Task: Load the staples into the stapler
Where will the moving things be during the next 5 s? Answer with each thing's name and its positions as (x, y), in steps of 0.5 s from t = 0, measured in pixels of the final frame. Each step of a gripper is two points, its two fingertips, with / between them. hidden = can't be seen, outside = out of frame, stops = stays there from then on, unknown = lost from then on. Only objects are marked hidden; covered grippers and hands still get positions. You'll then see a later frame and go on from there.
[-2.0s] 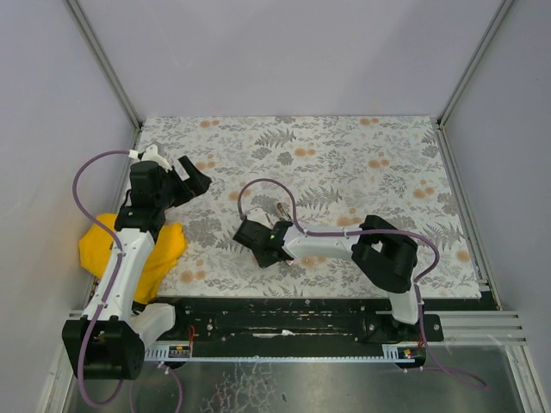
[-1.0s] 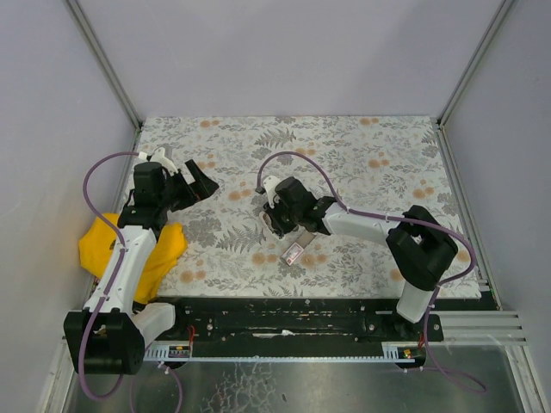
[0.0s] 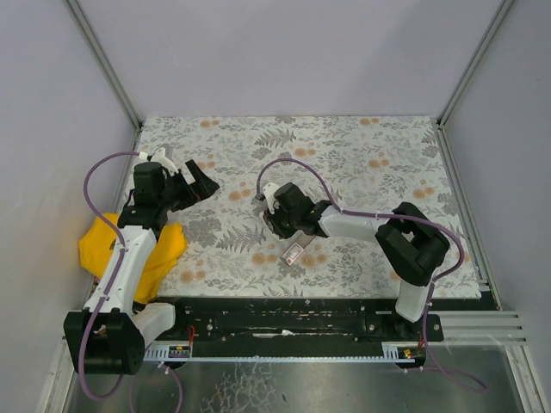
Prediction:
robot's right gripper: (276, 231)/(278, 229) (275, 229)/(277, 228) (274, 231)/(275, 229) (275, 233)/(277, 231) (275, 232)/(277, 230) (275, 230)/(276, 228) (275, 230)/(276, 228) (275, 230)/(277, 228) (276, 231)/(277, 229) (274, 233)/(278, 226) (271, 226)/(279, 214)

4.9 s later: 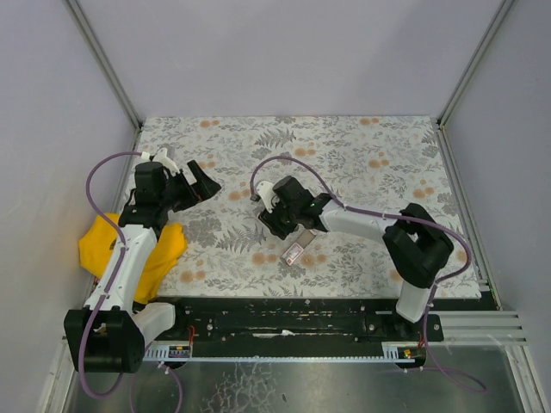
robot's left gripper: (196, 195)/(220, 185) (250, 210)/(271, 209) (255, 211)/(272, 211) (260, 212)/(275, 213) (268, 216)/(282, 218) (273, 219)/(284, 221) (275, 222)/(287, 224) (274, 219)/(291, 231) (275, 220)/(291, 235) (276, 223)/(288, 233) (276, 229)/(286, 238)
robot's right gripper: (273, 232)/(280, 221) (288, 219)/(301, 210) (293, 232)/(302, 230) (278, 235)/(286, 234) (278, 236)/(286, 235) (282, 237)/(289, 236) (286, 241)/(295, 238) (300, 237)/(316, 230) (302, 244)/(317, 235) stops

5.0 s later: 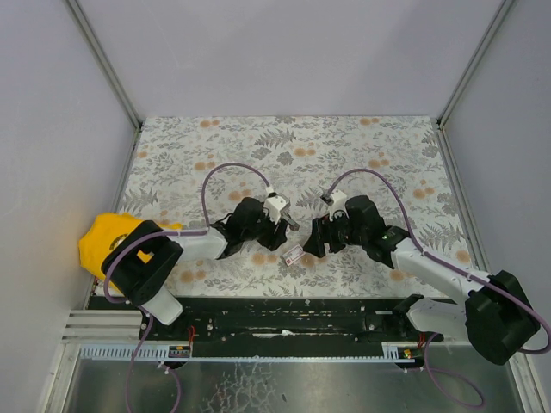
robot's left gripper: (276, 229)/(286, 238) (275, 233)/(281, 238) (275, 242)/(280, 245) (279, 246)/(284, 250) (280, 248)/(284, 252) (278, 245)/(283, 248) (238, 213)/(245, 213) (227, 211)/(245, 210) (245, 203)/(268, 204) (271, 203)/(285, 206) (279, 204)/(281, 205)
robot's right gripper: (304, 248)/(319, 239) (304, 244)/(322, 237) (298, 238)/(318, 242) (280, 237)/(299, 244) (282, 241)/(286, 243) (280, 232)/(299, 237) (301, 222)/(323, 223) (306, 229)/(328, 229) (314, 229)/(338, 229) stops

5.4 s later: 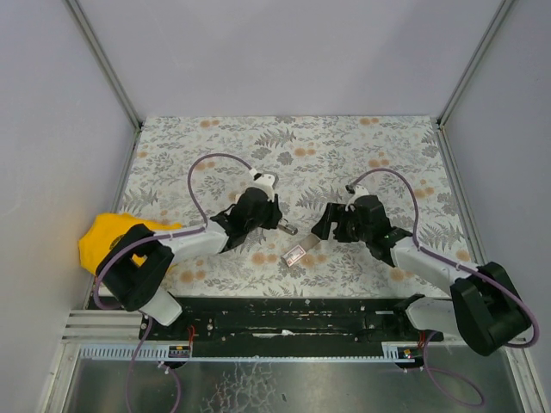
robot's left gripper: (275, 212)/(279, 213) (263, 221)/(266, 221) (264, 223)/(267, 223) (270, 225)/(277, 226) (267, 228)/(289, 231) (263, 222)/(285, 233) (267, 222)/(285, 238) (271, 226)/(287, 241) (272, 231)/(282, 240) (269, 235)/(279, 242) (275, 238)/(280, 241)
robot's right gripper: (313, 229)/(333, 231) (287, 223)/(296, 223) (284, 233)/(291, 233) (283, 233)/(288, 233) (283, 233)/(288, 233) (291, 223)/(304, 221) (295, 227)/(309, 225) (296, 229)/(309, 227) (296, 228)/(310, 226) (294, 227)/(310, 226) (291, 225)/(307, 228)

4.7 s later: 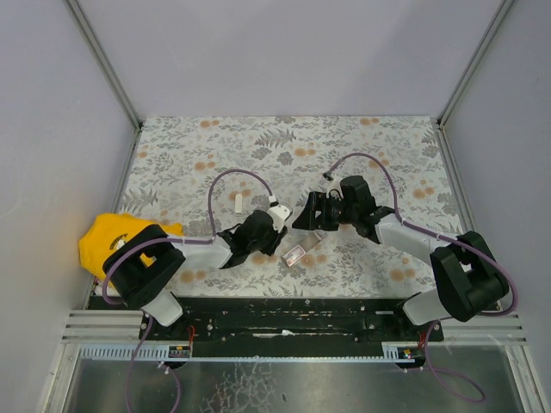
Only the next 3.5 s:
beige stapler: hidden (288, 237) (288, 237) (287, 237) hidden hidden (259, 206) (259, 206)
robot's left gripper: (272, 236)/(278, 241) (279, 243)/(284, 246) (287, 241)/(291, 244) (286, 239)/(290, 242) (261, 206)/(266, 207) (252, 213)/(261, 213) (242, 197)/(267, 196) (160, 199)/(184, 184)
robot's right gripper: (293, 225)/(309, 225) (290, 227)/(305, 232) (284, 233)/(293, 236) (280, 228)/(294, 233) (302, 217)/(323, 219) (313, 221)/(336, 222) (319, 212)/(344, 209) (383, 199)/(412, 205)

